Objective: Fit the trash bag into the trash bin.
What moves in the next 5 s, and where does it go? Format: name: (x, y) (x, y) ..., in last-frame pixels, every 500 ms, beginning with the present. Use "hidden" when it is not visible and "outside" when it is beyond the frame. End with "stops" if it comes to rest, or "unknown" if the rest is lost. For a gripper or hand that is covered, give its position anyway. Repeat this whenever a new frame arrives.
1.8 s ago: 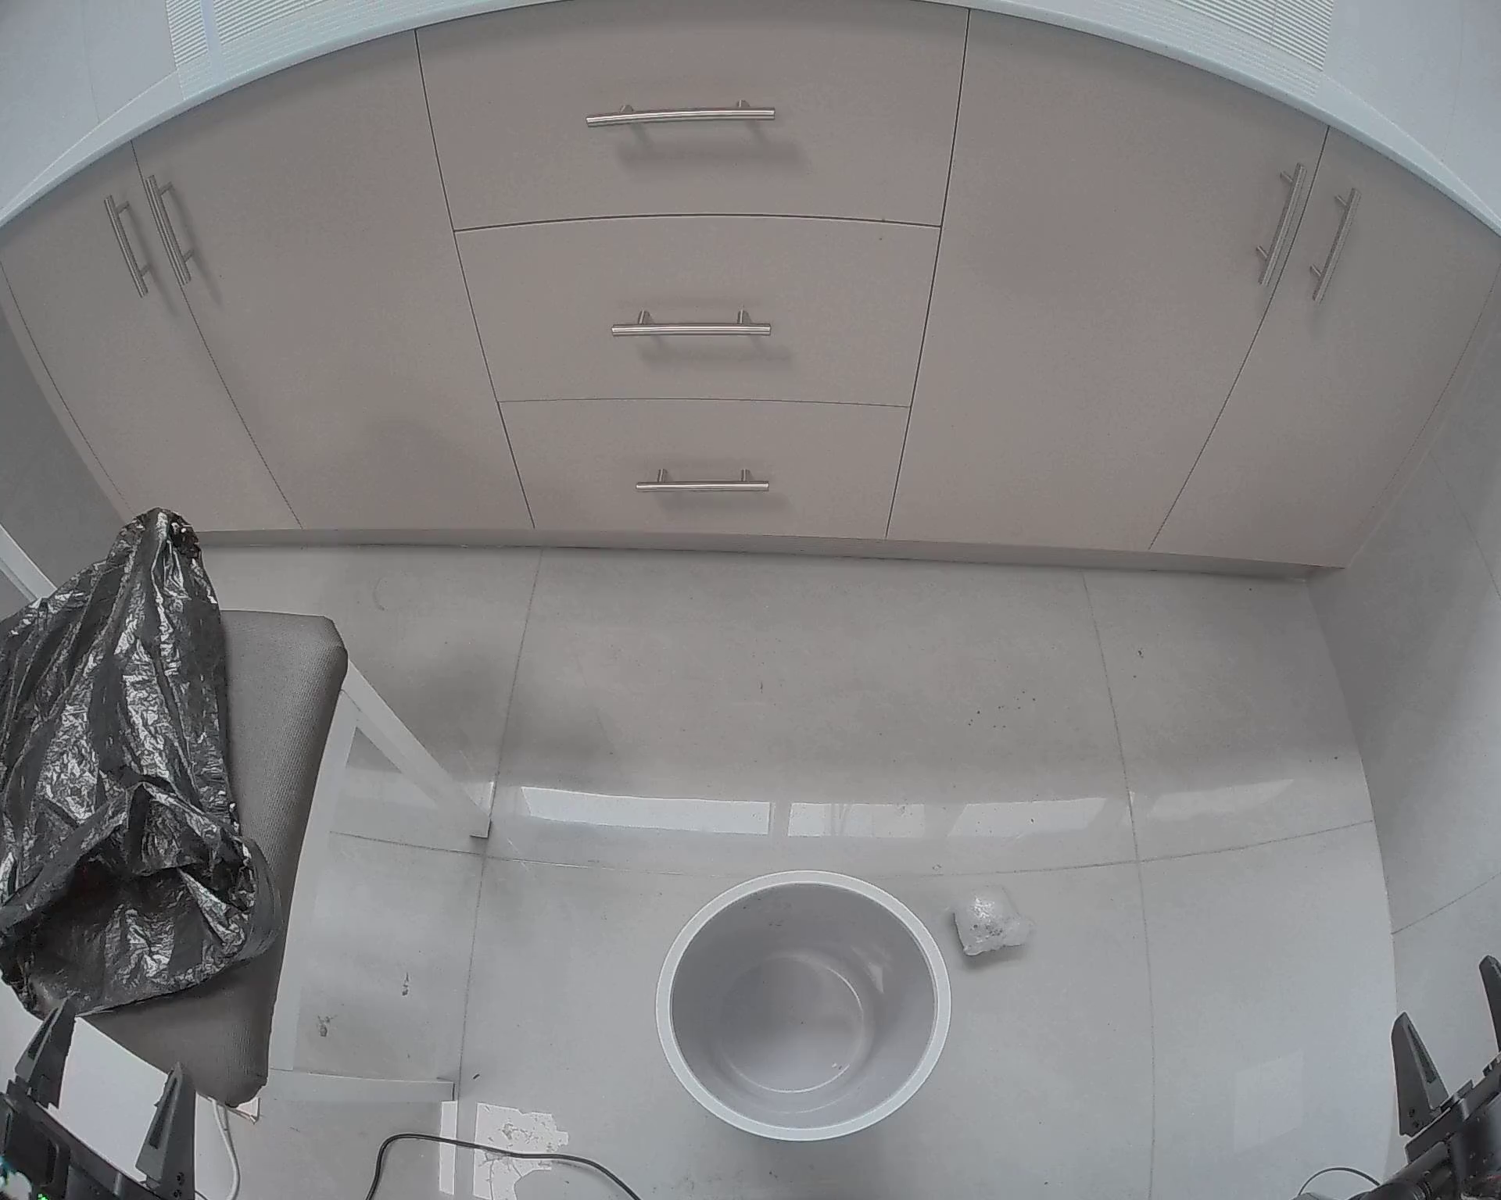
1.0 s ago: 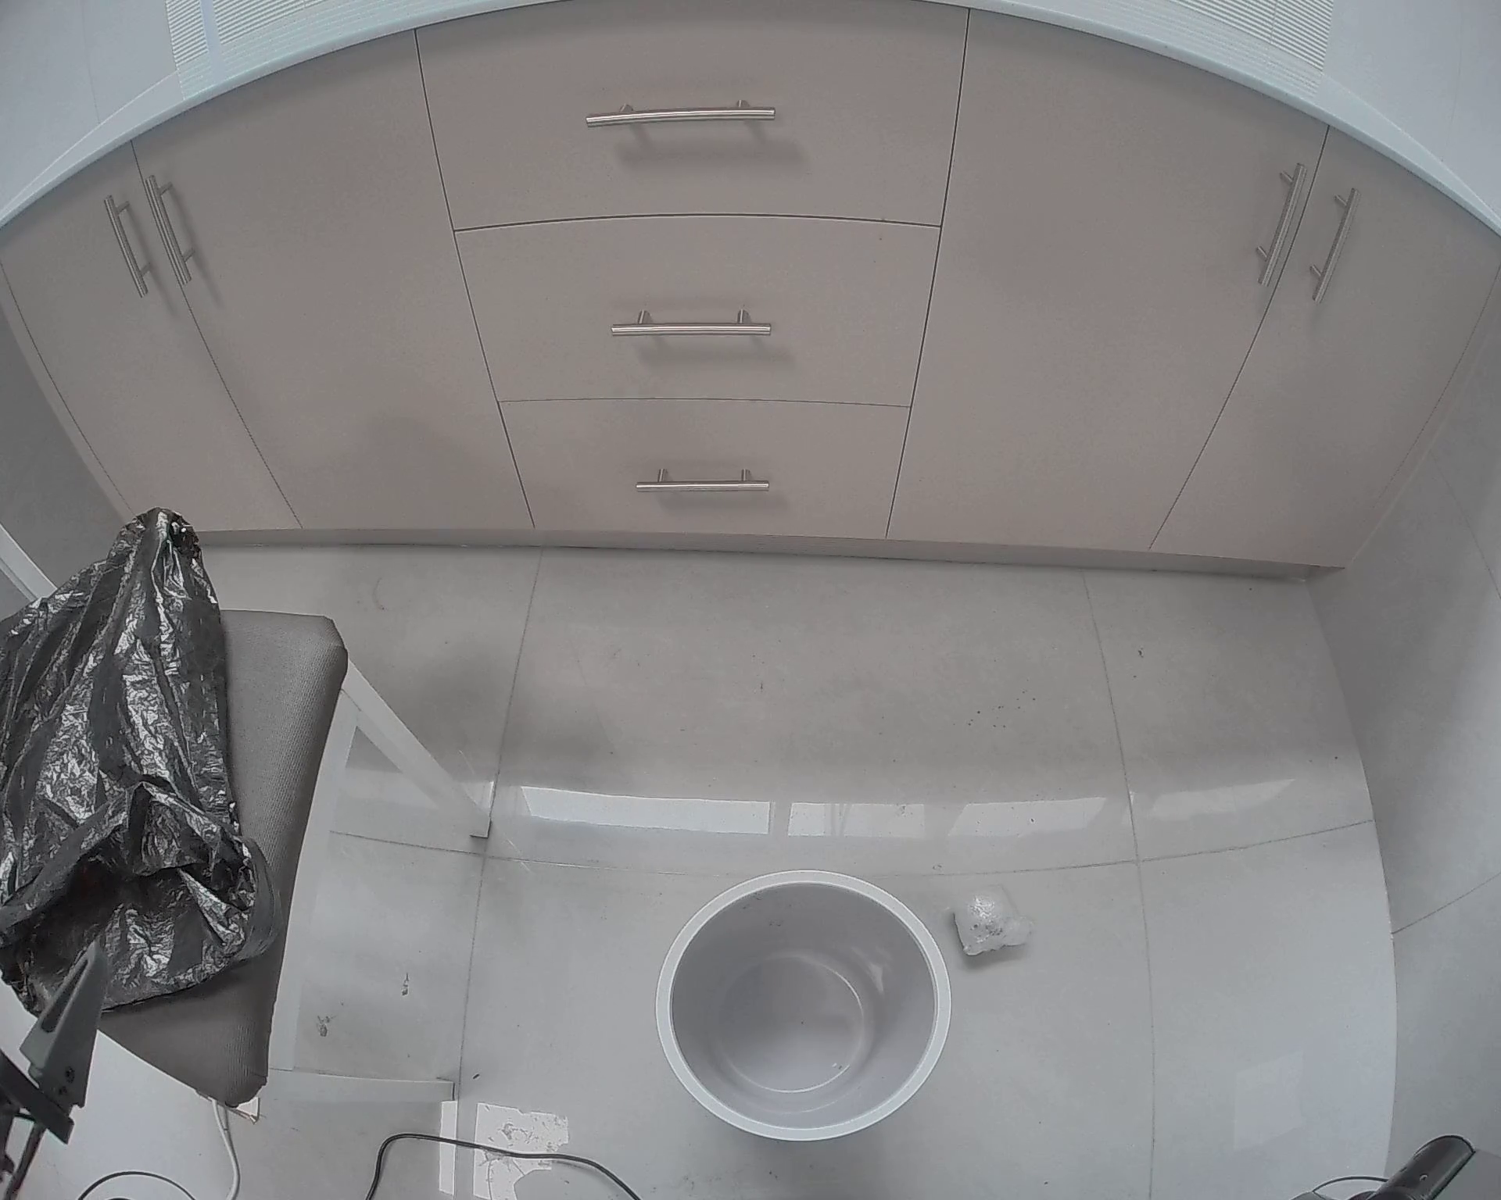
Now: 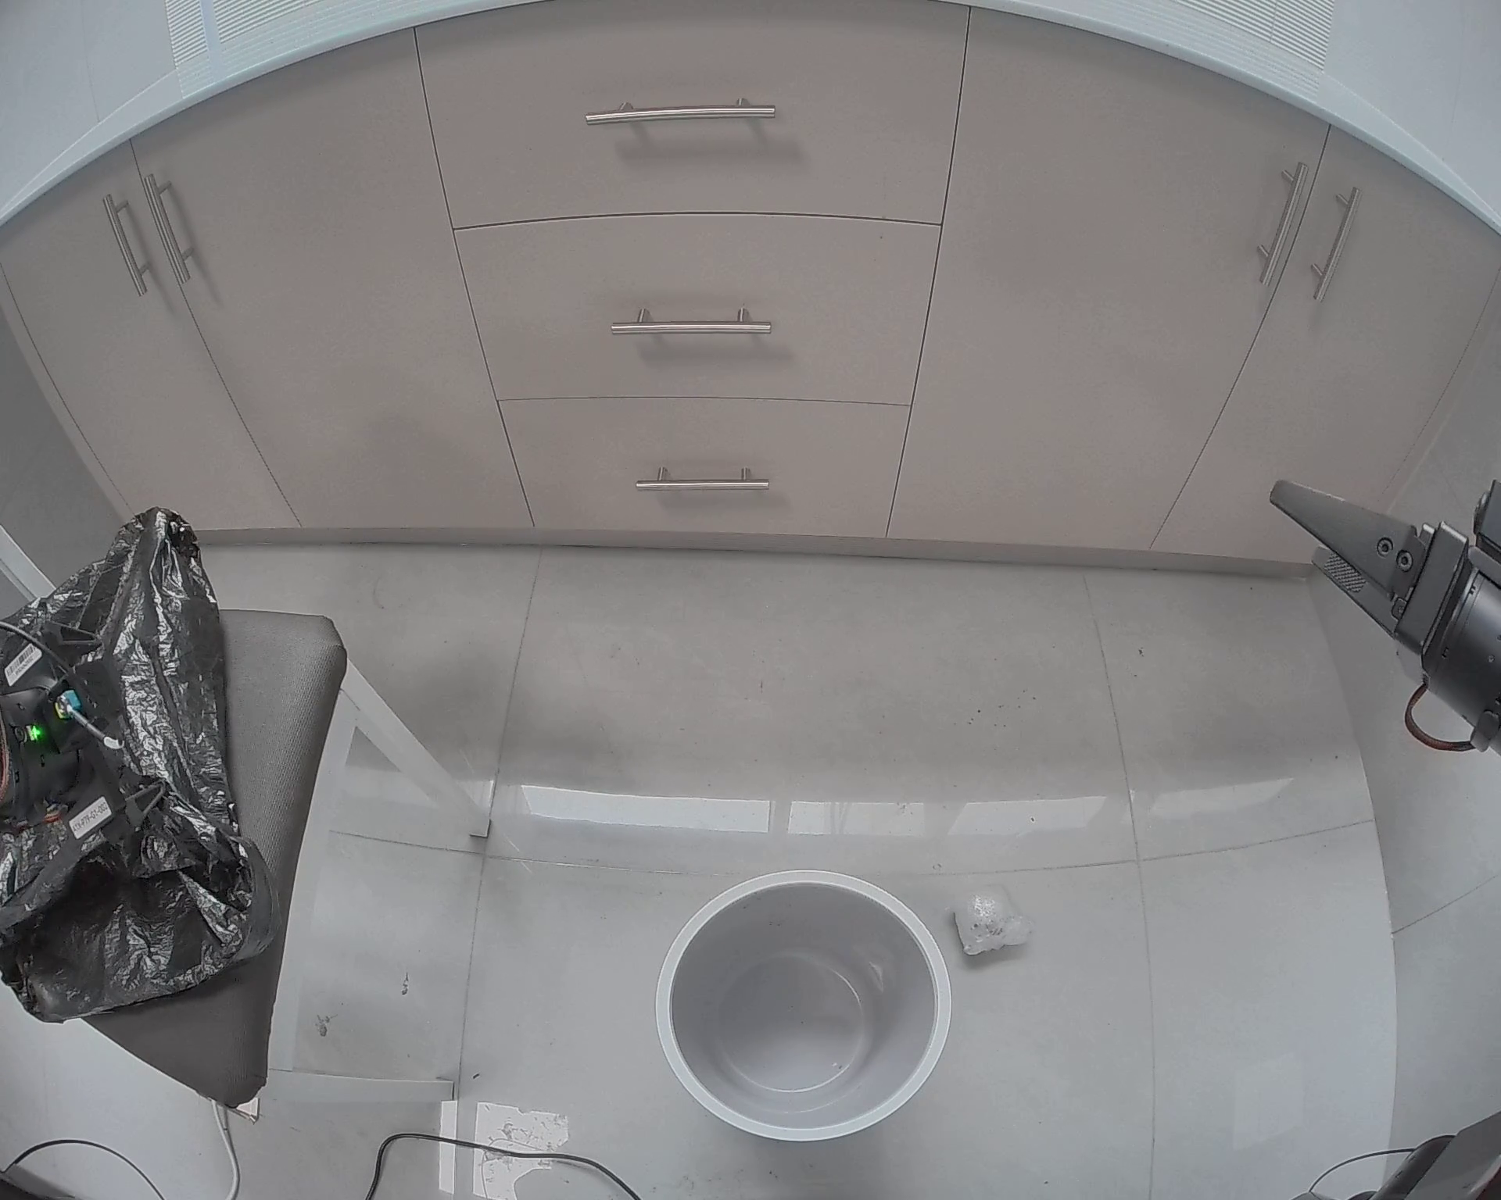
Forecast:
black trash bag: (124, 773) (131, 776) (131, 776) (131, 776) (131, 776) (150, 773) (181, 770) (308, 745) (647, 687) (841, 663) (844, 661)
robot's left gripper: (106, 722) (125, 759) (123, 807) (149, 808) (189, 815) (202, 819) (248, 762) (314, 629) (732, 483) (844, 524) (797, 500)
robot's right gripper: (1337, 548) (1324, 561) (1312, 571) (1298, 581) (1296, 584) (1293, 587) (1292, 589) (1275, 604) (1171, 707) (1049, 889) (971, 963)

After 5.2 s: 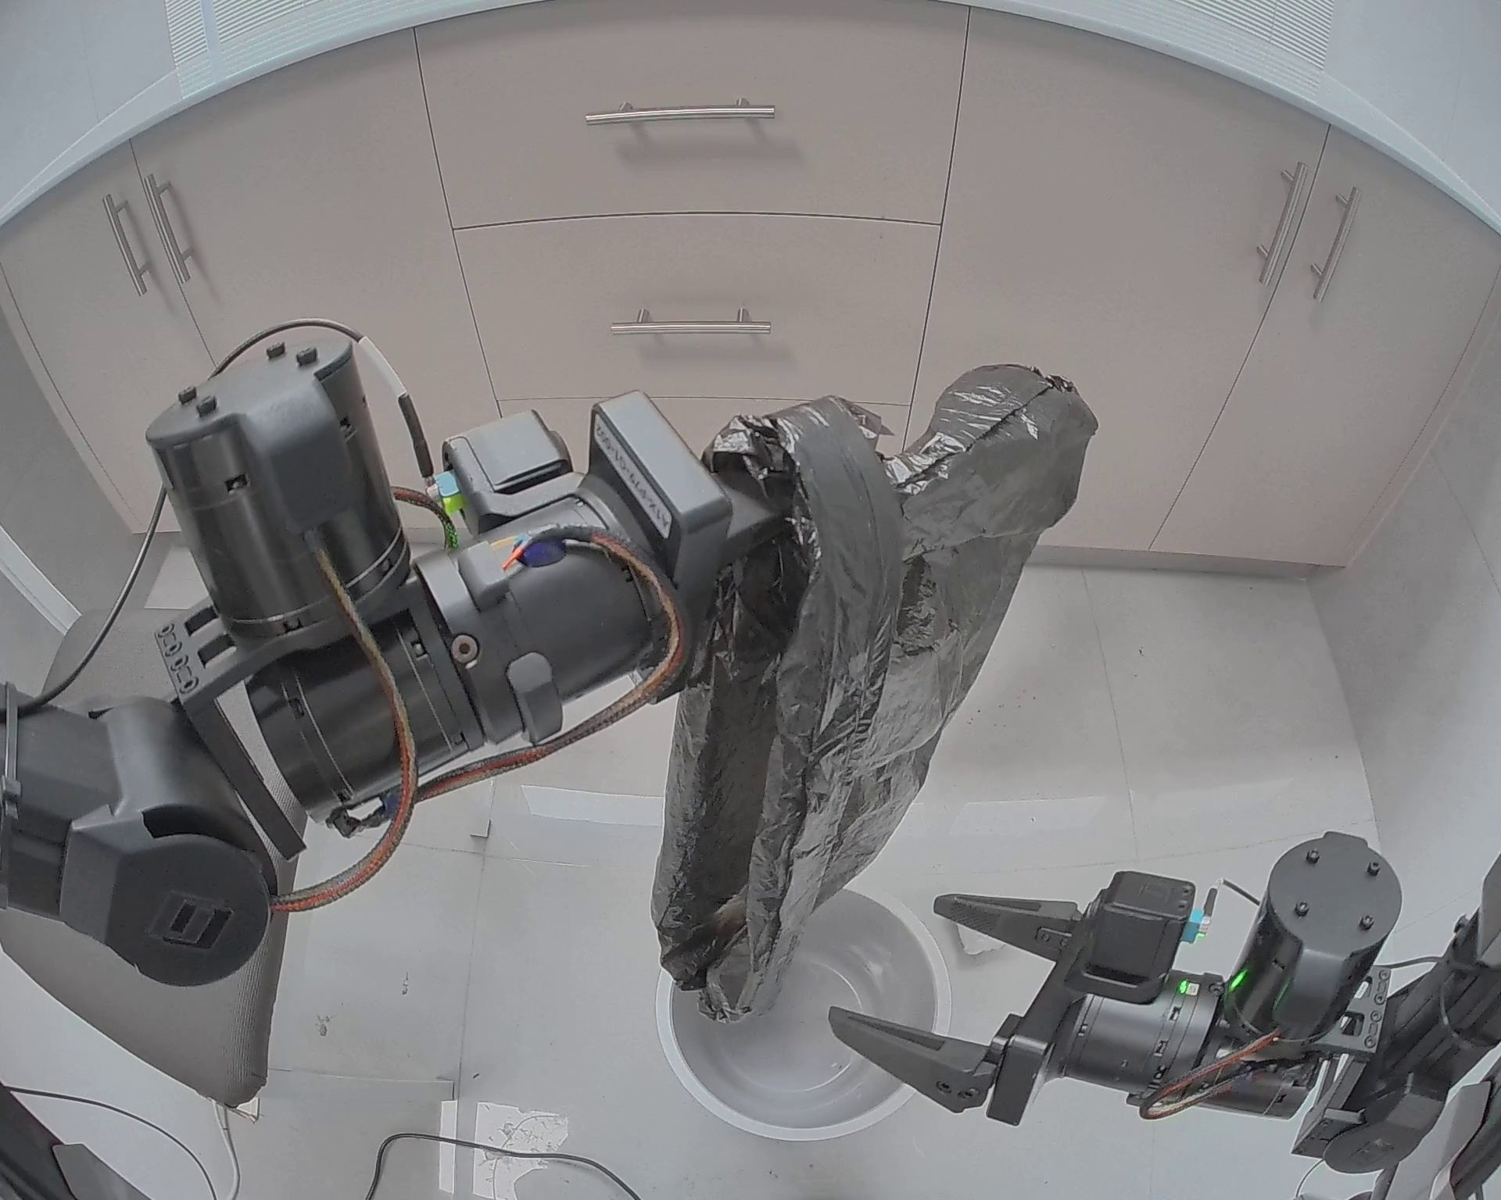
black trash bag: (842, 656) (826, 637) (827, 632) (829, 627) (827, 619) (818, 615) (829, 614) (876, 670) (902, 755) (895, 819) (879, 863)
robot's left gripper: (792, 492) (774, 467) (764, 455) (776, 459) (776, 459) (775, 459) (787, 470) (815, 534) (839, 681) (788, 665) (779, 740)
robot's right gripper: (940, 967) (891, 1045) (827, 983) (855, 924) (868, 916) (880, 916) (889, 905) (917, 870) (874, 1021) (859, 1078) (842, 1139)

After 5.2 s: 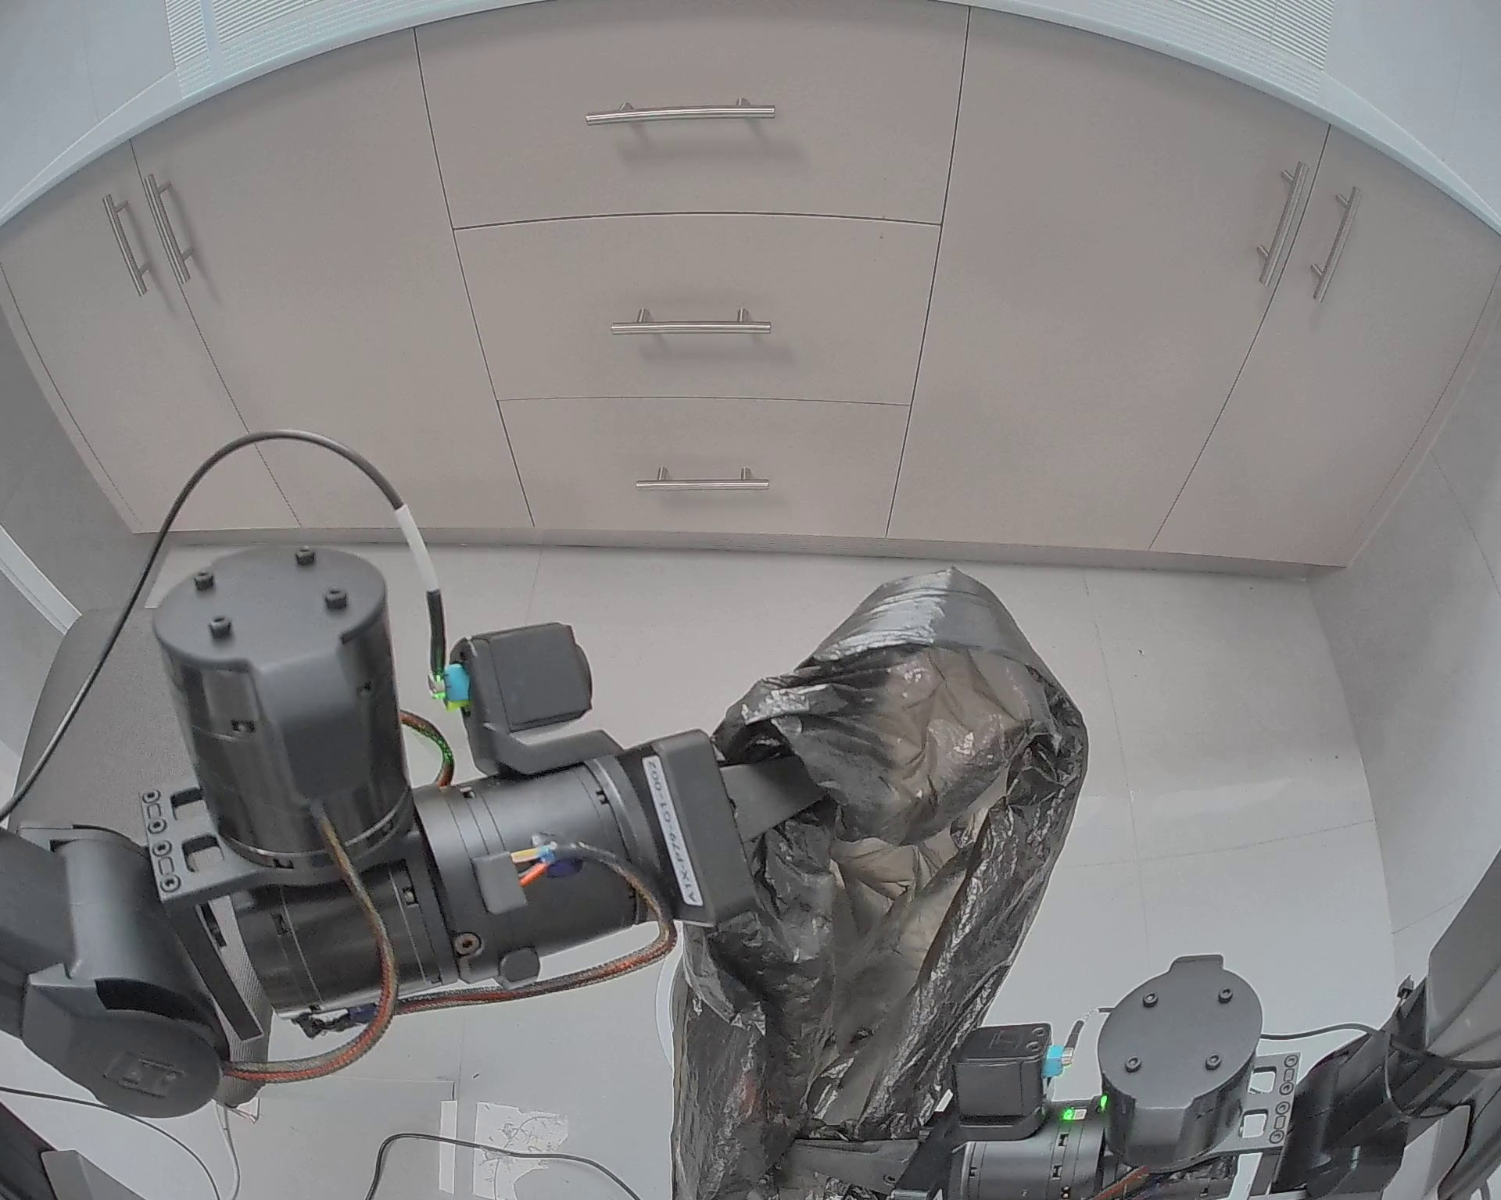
black trash bag: (873, 881) (859, 919) (849, 949) (835, 966) (826, 986) (822, 993) (815, 991) (809, 989) (814, 987) stops
robot's left gripper: (789, 781) (813, 837) (809, 856) (767, 876) (749, 917) (720, 943) (685, 947) (676, 959) stops
robot's right gripper: (833, 1147) (802, 1141) (833, 1125) (844, 1103) (857, 1118) (883, 1112) (899, 1086) (915, 1048) (949, 1023) (1002, 1033) (1007, 1040)

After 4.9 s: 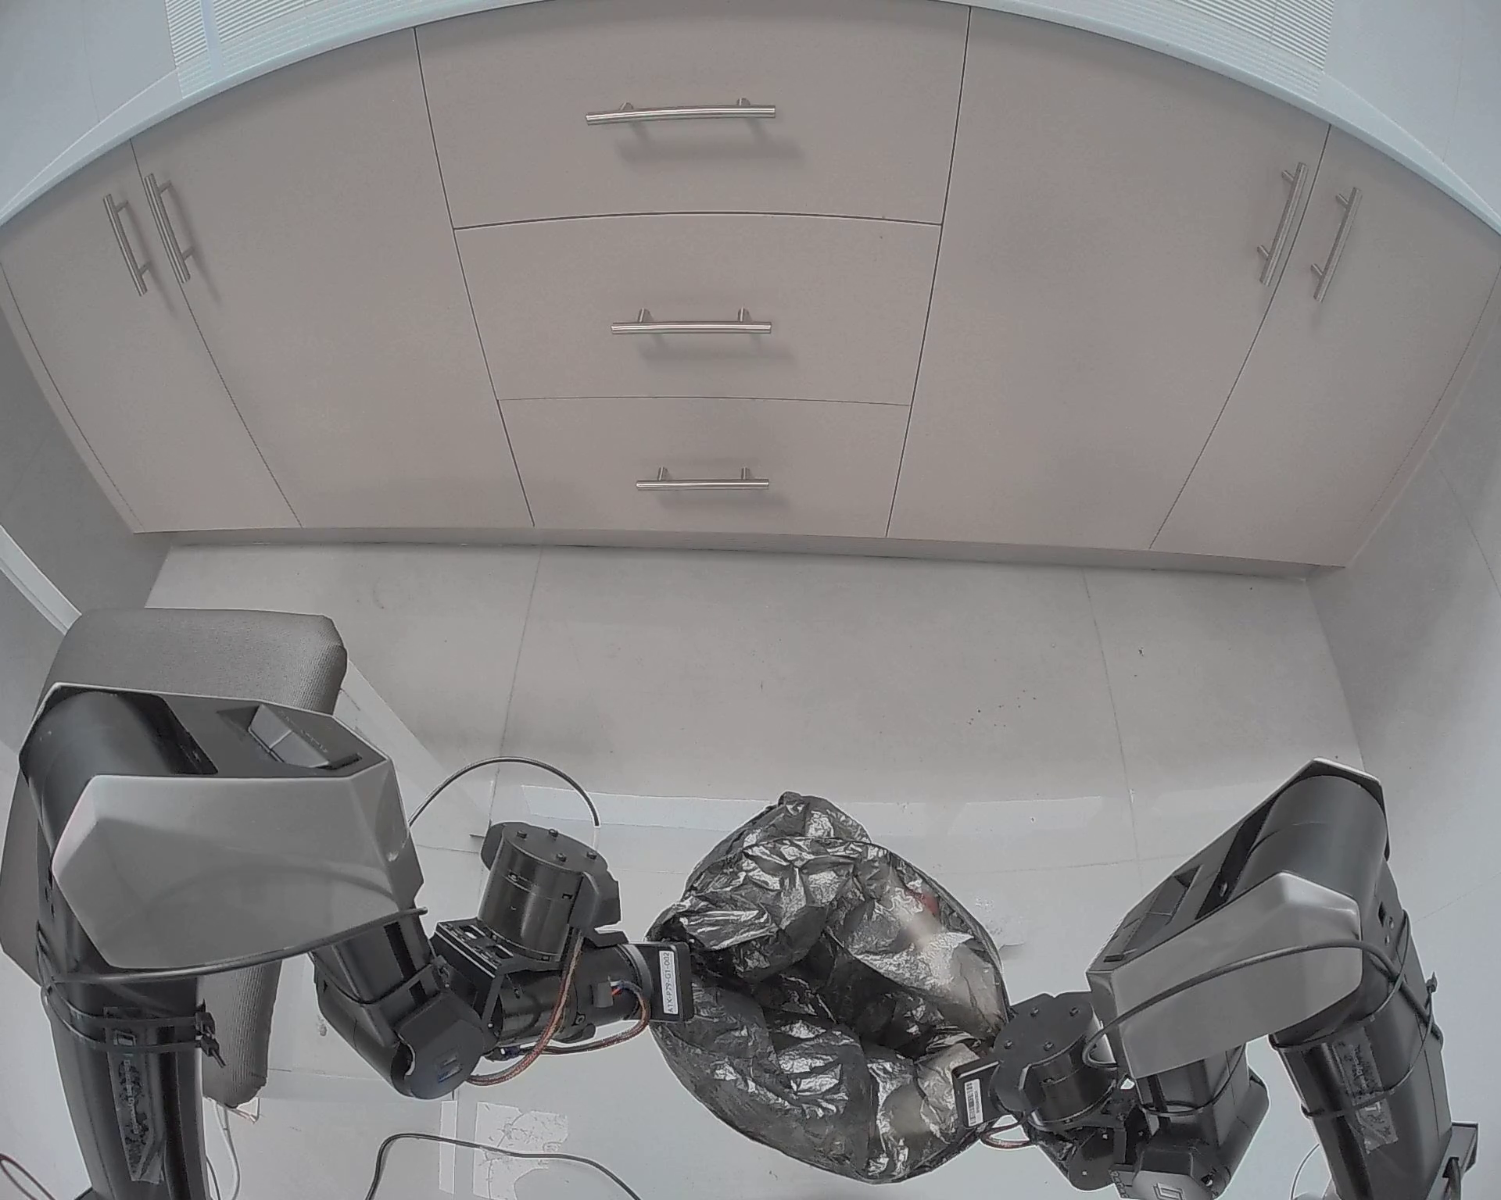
black trash bag: (828, 989) (802, 989) (802, 989) (802, 987) stops
robot's left gripper: (673, 965) (672, 964) (674, 962) (678, 931) (685, 933) (673, 894) (688, 918) (686, 925) (658, 901) (638, 863) (639, 862)
robot's right gripper: (1006, 1040) (1003, 1048) (959, 970) (877, 865) (897, 864) (908, 852) stops

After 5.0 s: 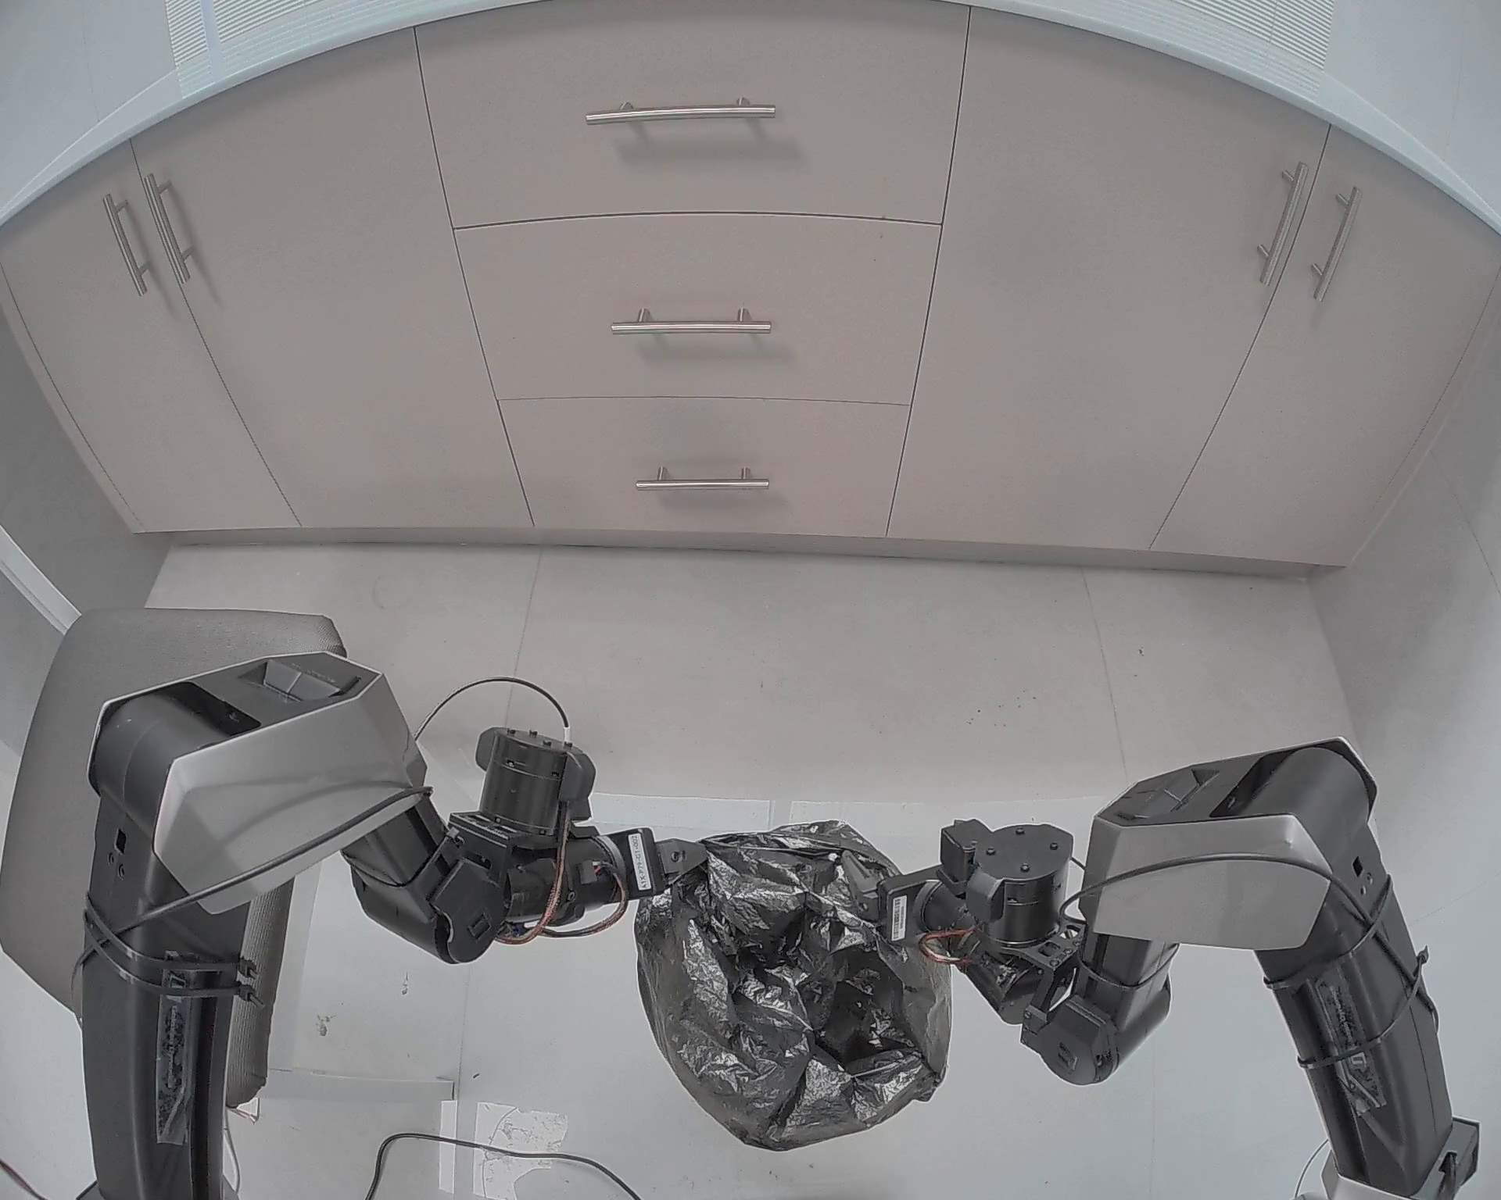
robot's right gripper: (919, 853) (945, 841) (950, 834) (869, 923) (905, 902) (930, 894) (920, 909) (920, 947) (948, 927) (910, 952) (942, 895)

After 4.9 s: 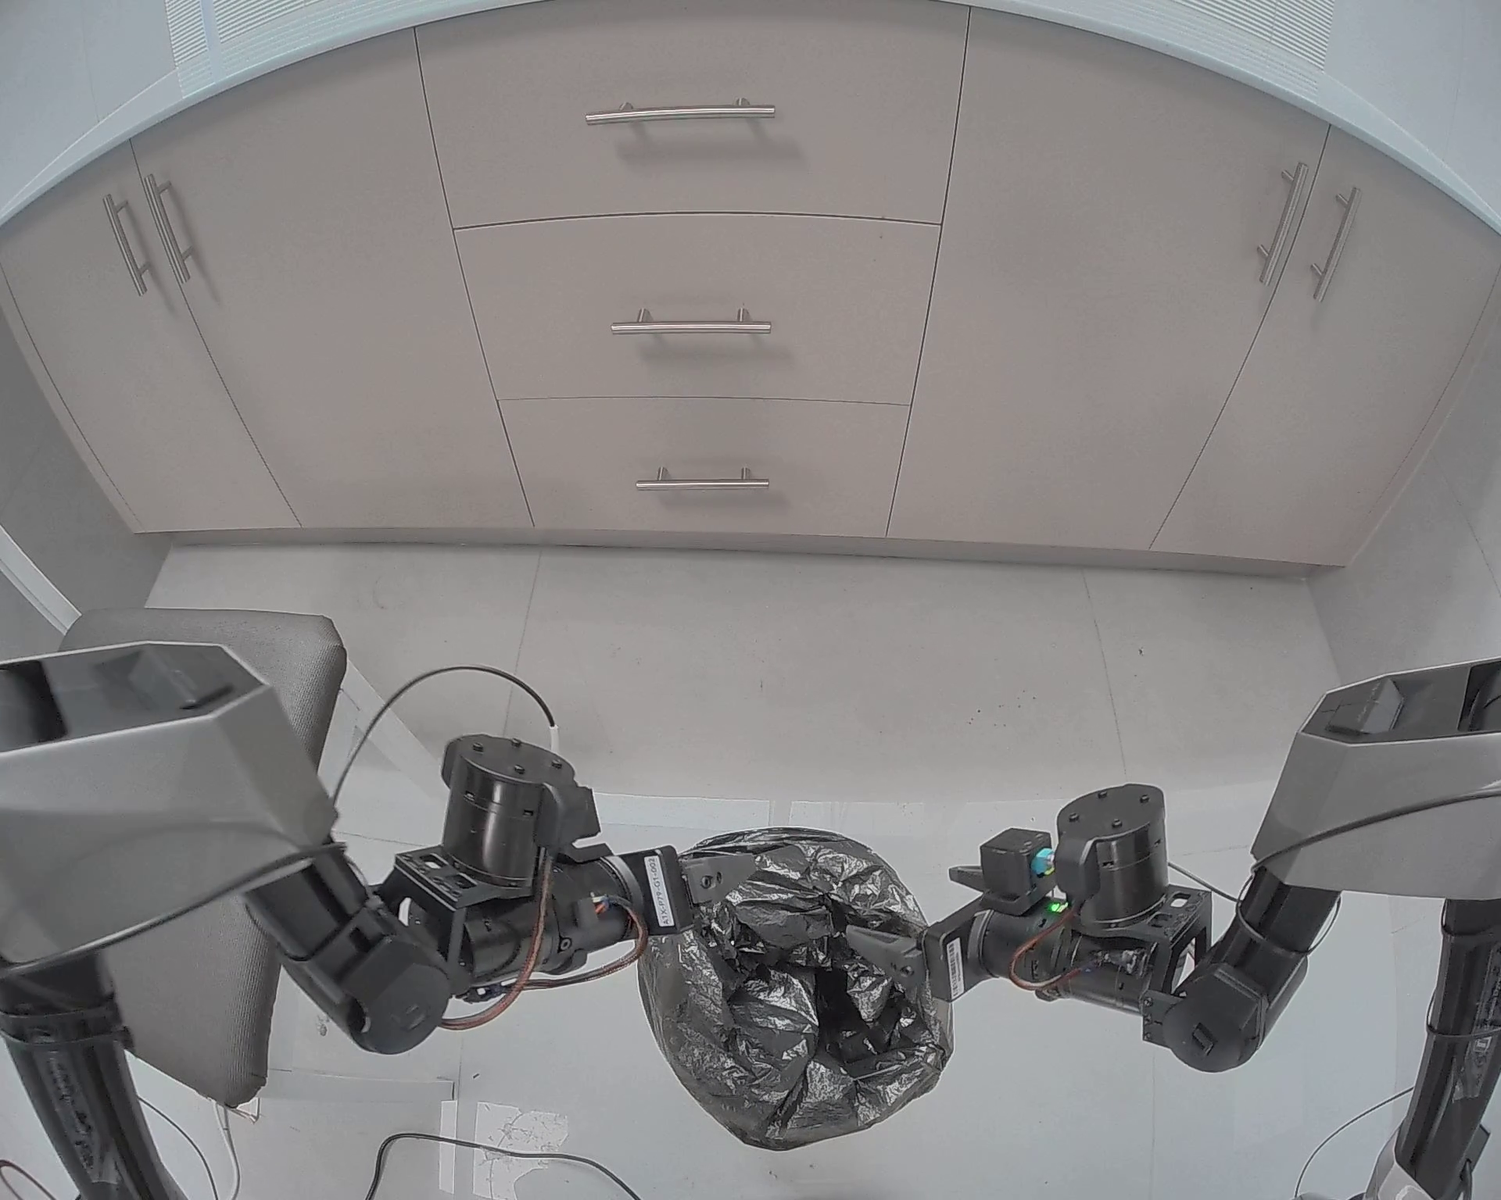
crumpled white wrapper: (990, 923) (990, 923) (990, 923) (990, 923) (990, 923) (990, 923) (990, 923) (991, 926) (1003, 959) (998, 966) (992, 971)
robot's left gripper: (672, 877) (449, 820) (114, 849) outside (54, 1044) (87, 1059) (102, 1066) stops
robot's right gripper: (931, 909) (983, 844) (993, 819) (996, 804) (1020, 775) (1046, 681) (1032, 611) (1029, 705) (1025, 907) (1005, 949) (995, 955)

